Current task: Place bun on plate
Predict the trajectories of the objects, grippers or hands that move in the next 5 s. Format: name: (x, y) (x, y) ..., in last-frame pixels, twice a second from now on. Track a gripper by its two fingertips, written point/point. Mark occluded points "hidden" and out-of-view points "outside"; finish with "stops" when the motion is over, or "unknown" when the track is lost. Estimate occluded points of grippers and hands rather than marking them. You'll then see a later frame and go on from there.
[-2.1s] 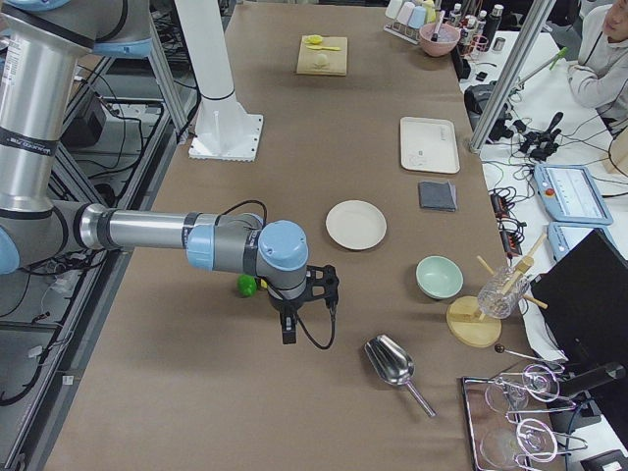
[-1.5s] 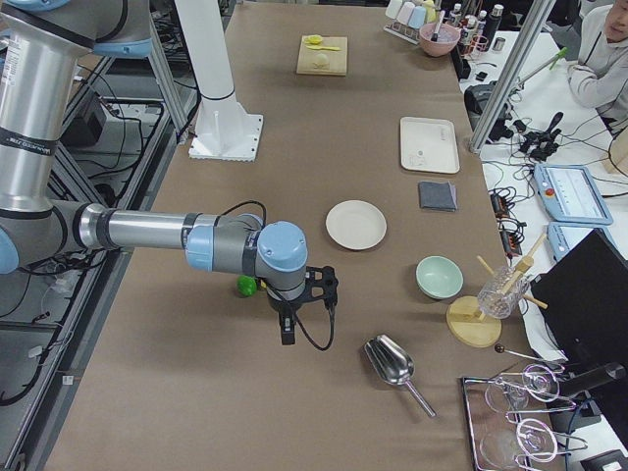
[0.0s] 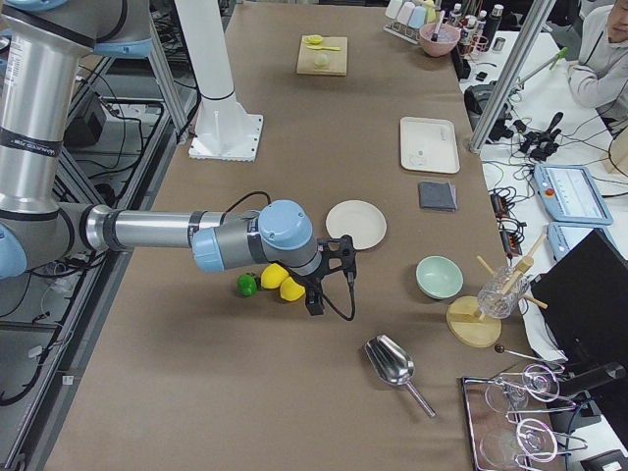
round cream plate: (356, 225) (356, 225) (356, 225) (356, 225) (356, 225) (355, 224) (347, 217) (355, 183) (358, 154) (348, 141) (338, 128)
robot's right gripper: (318, 272)/(321, 307) (329, 248)/(327, 278) (346, 232)/(342, 255) (348, 230)/(344, 249) (345, 238)/(342, 253) (343, 242)/(340, 253) (342, 240)/(342, 242) (347, 208)/(347, 210) (346, 168)/(346, 169) (328, 141)/(327, 142) (325, 139)/(324, 140)

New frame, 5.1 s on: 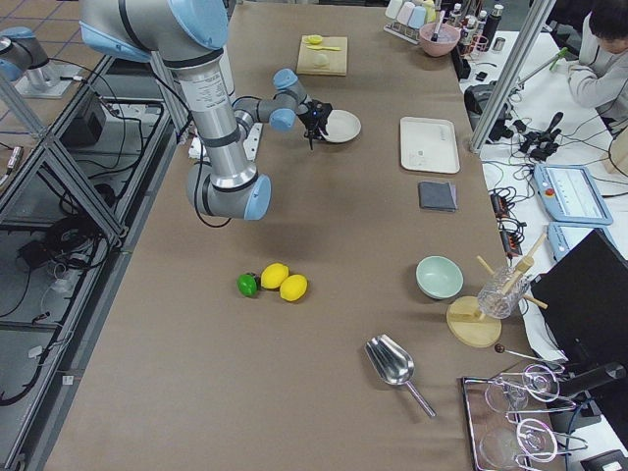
pale bun: (321, 61) hidden (321, 61) (321, 61) (321, 61) (321, 61) (322, 62) (327, 68) (332, 75) (335, 82) (334, 98)
robot's left gripper: outside outside (350, 10)/(347, 15) (340, 30)/(338, 38) (332, 50)/(329, 59) (328, 56)/(326, 65) (323, 61)/(321, 67) (322, 64)/(321, 67) (325, 67)/(325, 68) (338, 90)/(338, 92) (337, 119)/(337, 120)
robot's right gripper: (326, 138)/(325, 140) (339, 123)/(331, 139) (357, 140)/(351, 161) (350, 200)/(351, 227) (330, 243)/(334, 273) (330, 247)/(333, 278) (330, 248)/(333, 279) (330, 248)/(333, 279) (329, 249)/(332, 280) (326, 252)/(328, 284) (324, 254)/(326, 286)

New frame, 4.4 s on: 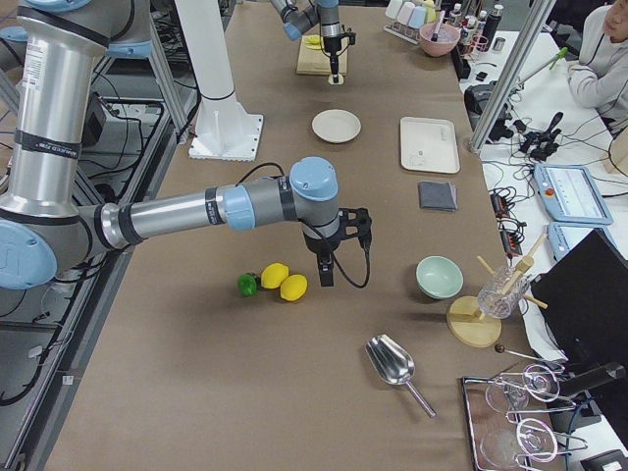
pale bun: (336, 80) (334, 95) (333, 111) (332, 127) stops
robot's left gripper: (336, 84)/(336, 86) (338, 115)/(338, 116) (335, 125)/(335, 128) (336, 120)/(336, 126) (345, 88)/(346, 95) (366, 26)/(364, 37) outside outside outside stops
robot's right gripper: (326, 252)/(329, 283) (325, 254)/(326, 285) (324, 255)/(326, 287) (324, 256)/(325, 287) (312, 268)/(310, 300) (300, 288)/(294, 321) (297, 297)/(289, 331) stops

